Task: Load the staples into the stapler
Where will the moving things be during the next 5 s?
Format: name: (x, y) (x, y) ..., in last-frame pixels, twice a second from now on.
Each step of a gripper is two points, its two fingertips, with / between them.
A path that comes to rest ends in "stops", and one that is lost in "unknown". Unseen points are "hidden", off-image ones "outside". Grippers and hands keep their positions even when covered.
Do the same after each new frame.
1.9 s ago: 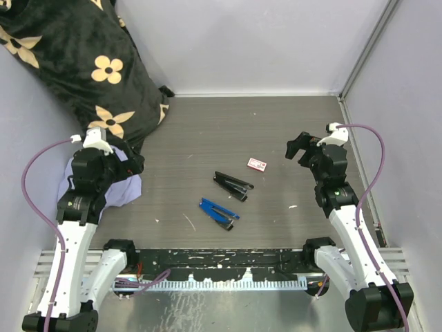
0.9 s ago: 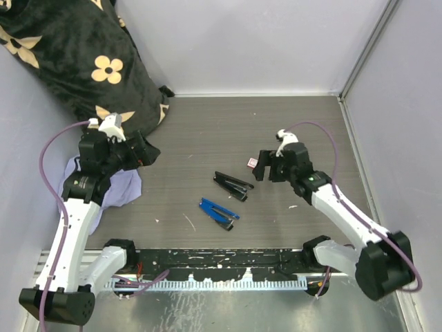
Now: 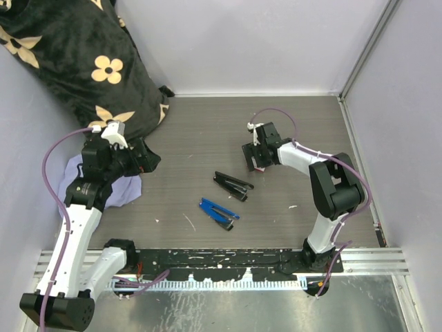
red and white staple box: (257, 165) (257, 165) (257, 165) (255, 166) (253, 166) (252, 166) (253, 165) (253, 164) (253, 164) (250, 158) (226, 166)
robot's left gripper: (137, 161)/(159, 157) (138, 162)/(160, 158) (138, 162)/(160, 158) (138, 162)/(160, 158) (138, 162)/(161, 158) (139, 162)/(161, 158) (142, 163)/(163, 160) (143, 164)/(164, 160) (143, 164)/(165, 160) (149, 164)/(169, 159) (186, 170)/(201, 163)
robot's right gripper: (250, 168)/(268, 162) (251, 164)/(267, 158) (249, 167)/(265, 160) (250, 172)/(265, 164) (247, 176)/(261, 167) (251, 173)/(260, 167) (255, 169)/(264, 164) (253, 171)/(265, 163) (252, 170)/(261, 165) (250, 168)/(258, 163) (228, 166)/(235, 160)

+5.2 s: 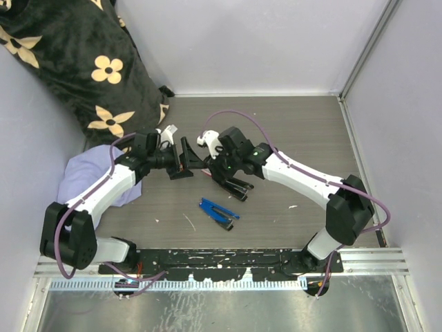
red and white staple box: (210, 172) (205, 174) (204, 174) (202, 175) (199, 174) (201, 165) (199, 162) stops
robot's left gripper: (193, 174)/(206, 166) (199, 173)/(207, 167) (204, 170)/(207, 167) (205, 170)/(206, 169) (204, 172)/(205, 171) (197, 159)/(198, 157) (195, 157)/(196, 155) stops
robot's right gripper: (214, 176)/(221, 168) (209, 178)/(215, 169) (208, 179)/(214, 170) (208, 181)/(214, 172) (207, 173)/(222, 155) (221, 164)/(228, 168) (214, 157)/(216, 161) (211, 158)/(212, 163) stops

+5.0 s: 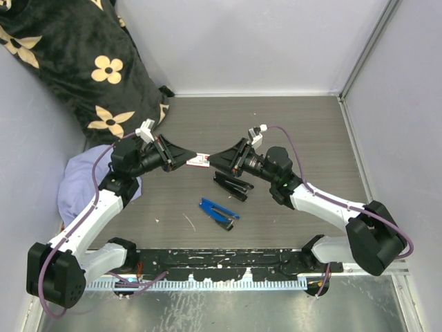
red and white staple box: (198, 160) (196, 160) (195, 160) (195, 160) (196, 163) (197, 168) (195, 172) (193, 177) (193, 177) (196, 175) (202, 176)
robot's left gripper: (195, 155)/(196, 153) (195, 155)/(196, 154) (195, 156)/(195, 154) (195, 155)/(195, 154) (195, 155)/(195, 153) (197, 164)/(197, 162) (198, 170)/(198, 168) (198, 171)/(198, 170) (198, 173)/(199, 169) (195, 175)/(200, 164) (191, 171)/(194, 165)
robot's right gripper: (208, 158)/(210, 162) (206, 157)/(207, 161) (203, 156)/(204, 160) (200, 156)/(201, 159) (210, 153)/(215, 158) (202, 175)/(215, 159) (192, 191)/(203, 169) (196, 184)/(203, 171) (196, 183)/(201, 172) (199, 182)/(205, 171) (206, 186)/(212, 175)

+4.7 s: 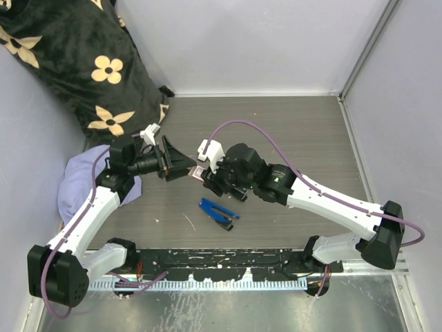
red and white staple box: (201, 174) (202, 177) (202, 177) (202, 178) (203, 179) (203, 180) (204, 181) (205, 183) (201, 185) (188, 196) (183, 204)
robot's left gripper: (191, 172)/(196, 163) (192, 172)/(194, 167) (193, 172)/(194, 169) (193, 171)/(193, 170) (193, 172)/(194, 171) (194, 174)/(194, 173) (194, 174)/(194, 174) (194, 174)/(194, 174) (183, 174)/(193, 166) (144, 178)/(162, 167) (143, 194)/(157, 183)
robot's right gripper: (204, 184)/(210, 173) (205, 186)/(211, 176) (205, 187)/(211, 176) (205, 187)/(210, 177) (205, 189)/(211, 178) (207, 190)/(213, 180) (208, 191)/(213, 181) (209, 193)/(215, 183) (207, 194)/(213, 184) (193, 203)/(198, 194) (185, 217)/(189, 207)

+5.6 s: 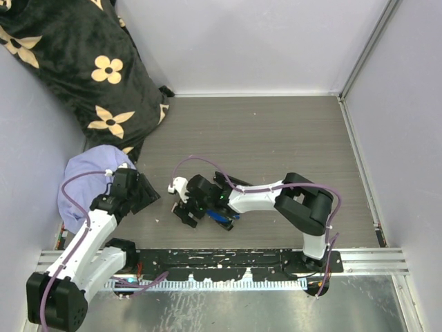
red and white staple box: (181, 210) (182, 210) (183, 210) (183, 210) (184, 208) (183, 207) (183, 202) (182, 197) stops
robot's left gripper: (147, 204)/(158, 196) (160, 207)/(167, 205) (167, 205)/(173, 205) (169, 205)/(173, 205) (173, 206)/(173, 206) (171, 205)/(171, 205) (170, 202)/(171, 202) (168, 197)/(169, 197) stops
robot's right gripper: (183, 221)/(191, 203) (187, 215)/(195, 199) (187, 220)/(194, 207) (185, 219)/(192, 207) (188, 220)/(194, 209) (191, 214)/(200, 204) (194, 206)/(206, 204) (190, 201)/(202, 202) (190, 196)/(200, 197) (191, 196)/(196, 197) (192, 194)/(195, 195)

